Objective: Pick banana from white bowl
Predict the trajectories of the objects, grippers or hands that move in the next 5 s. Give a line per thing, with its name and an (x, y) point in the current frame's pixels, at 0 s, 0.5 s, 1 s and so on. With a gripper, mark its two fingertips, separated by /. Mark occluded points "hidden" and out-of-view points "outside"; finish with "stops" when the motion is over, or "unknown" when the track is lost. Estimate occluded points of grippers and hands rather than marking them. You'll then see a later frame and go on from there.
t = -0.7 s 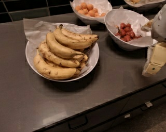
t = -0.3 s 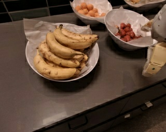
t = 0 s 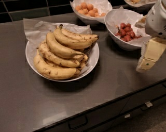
robot gripper with cream fingers: (140, 71)/(136, 25) (128, 63)/(123, 17) (119, 60)/(113, 15) (109, 62)/(103, 17) (94, 64)/(87, 20) (85, 66)/(78, 24) (75, 67)/(69, 28) (68, 69)/(64, 31) (67, 68)/(65, 36) (67, 63)/(66, 43) (67, 61)/(67, 46)

